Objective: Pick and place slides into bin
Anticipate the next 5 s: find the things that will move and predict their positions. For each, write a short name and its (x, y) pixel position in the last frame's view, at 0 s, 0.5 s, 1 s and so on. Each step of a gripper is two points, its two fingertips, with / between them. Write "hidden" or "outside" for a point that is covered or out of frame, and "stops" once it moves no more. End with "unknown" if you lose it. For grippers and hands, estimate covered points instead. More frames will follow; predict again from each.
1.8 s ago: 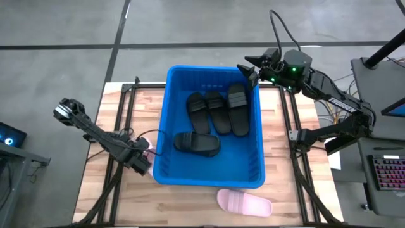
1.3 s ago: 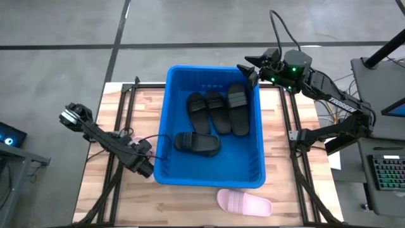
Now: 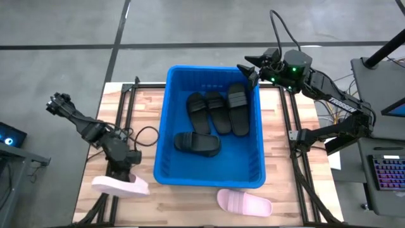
pink slide sandal: (121, 186) (143, 167) (167, 139) (188, 112) (198, 96) (205, 94) (206, 90) (207, 85) (216, 62) (221, 47) (219, 45)
robot's left gripper: (129, 185)/(129, 185) (150, 180)/(150, 180) (174, 122)/(174, 122) (186, 94)/(186, 94) (191, 78)/(191, 78) (200, 78)/(200, 78) (201, 76)/(201, 76) (200, 73)/(201, 74) (169, 55)/(179, 59) (190, 60)/(192, 63) (204, 53)/(205, 54)
robot's right gripper: (238, 65)/(245, 58) (238, 65)/(245, 58) (238, 64)/(245, 59) (234, 82)/(235, 76) (228, 75)/(231, 74) (221, 73)/(223, 72) (215, 72)/(217, 72) (217, 69)/(217, 69) (237, 46)/(238, 46) (237, 38)/(237, 37) (239, 33)/(240, 32)

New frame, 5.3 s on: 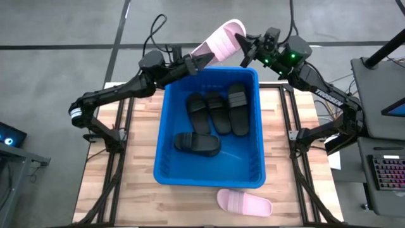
pink slide sandal: (218, 44) (217, 46) (216, 48) (203, 55) (193, 79) (192, 92) (193, 95) (193, 96) (194, 95) (198, 87) (202, 80)
robot's left gripper: (209, 52)/(211, 52) (210, 47)/(212, 48) (212, 47)/(212, 48) (199, 54)/(199, 54) (190, 75)/(190, 75) (193, 87)/(193, 87) (195, 89)/(195, 89) (195, 91)/(195, 91) (195, 91)/(195, 91) (196, 87)/(196, 87) (197, 62)/(196, 65)
robot's right gripper: (238, 34)/(239, 33) (235, 37)/(235, 37) (233, 38)/(233, 37) (244, 37)/(248, 33) (242, 68)/(244, 58) (237, 80)/(238, 73) (235, 94)/(234, 87) (225, 97)/(223, 90) (218, 99)/(216, 92) (216, 94)/(216, 93) (226, 88)/(226, 86)

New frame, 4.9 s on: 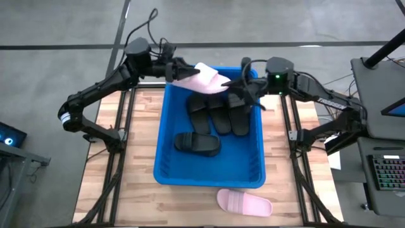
pink slide sandal: (201, 80) (209, 80) (217, 85) (224, 93) (232, 90) (232, 97) (223, 109) (218, 112) stops
robot's left gripper: (198, 67)/(197, 68) (194, 52)/(194, 62) (189, 41)/(191, 51) (186, 39)/(188, 48) (185, 41)/(186, 50) (188, 52)/(187, 63) (199, 64)/(195, 75) (210, 81)/(204, 91) (219, 90)/(213, 100) (224, 90)/(217, 100) (224, 84)/(217, 94)
robot's right gripper: (222, 89)/(222, 88) (237, 87)/(237, 86) (245, 93)/(244, 92) (256, 96)/(256, 95) (258, 106)/(258, 105) (263, 103)/(263, 102) (255, 118)/(254, 117) (247, 119)/(247, 118) stops

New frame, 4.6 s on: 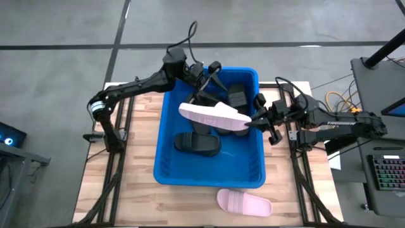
pink slide sandal: (215, 117) (216, 113) (215, 111) (215, 111) (214, 107) (212, 98) (217, 112) (212, 131) (211, 144) (212, 154) (211, 158)
robot's left gripper: (225, 92)/(217, 102) (222, 82)/(216, 92) (224, 90)/(217, 99) (227, 90)/(222, 99) (224, 95)/(224, 95) (218, 85)/(218, 85) (225, 99)/(225, 99) (222, 120)/(222, 120) (221, 141)/(221, 141) (223, 148)/(223, 148) (220, 158)/(220, 158)
robot's right gripper: (245, 120)/(245, 119) (247, 118)/(247, 117) (247, 117)/(246, 116) (245, 116)/(245, 115) (245, 114)/(245, 113) (258, 107)/(256, 101) (277, 88)/(275, 83) (273, 88)/(273, 84) (268, 88)/(268, 85) stops

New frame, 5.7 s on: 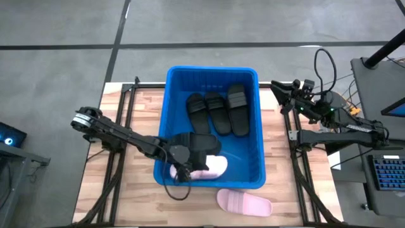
robot's left gripper: (209, 170)/(209, 170) (202, 172)/(202, 172) (202, 171)/(202, 171) (203, 166)/(196, 170) (207, 151)/(199, 160) (207, 126)/(207, 141) (193, 92)/(206, 104) (193, 90)/(200, 96) (182, 81)/(182, 81) (172, 76)/(172, 76) (162, 70)/(162, 70)
robot's right gripper: (270, 85)/(271, 82) (273, 81)/(274, 78) (273, 80)/(275, 78) (273, 80)/(275, 78) (274, 80)/(275, 77) (281, 75)/(282, 72) (285, 75)/(286, 72) (298, 106)/(295, 101) (286, 118)/(284, 117) (294, 112)/(291, 112) (266, 118)/(264, 117)

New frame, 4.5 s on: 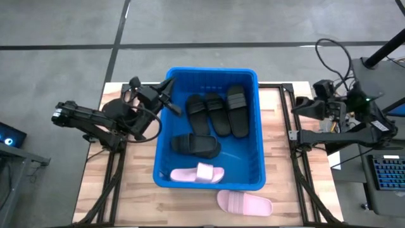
robot's left gripper: (172, 76)/(172, 76) (162, 70)/(162, 70) (151, 65)/(151, 65) (147, 66)/(147, 66) (150, 70)/(150, 70) (151, 70)/(151, 70) (154, 72)/(154, 72) stops
robot's right gripper: (294, 112)/(291, 112) (266, 118)/(264, 117) (265, 137)/(264, 137) (265, 177)/(265, 176) (257, 223)/(257, 221) (262, 212)/(263, 210) (265, 185)/(267, 183) (258, 195)/(261, 192) (243, 208)/(248, 204) (240, 210)/(247, 207) (236, 211)/(242, 208)

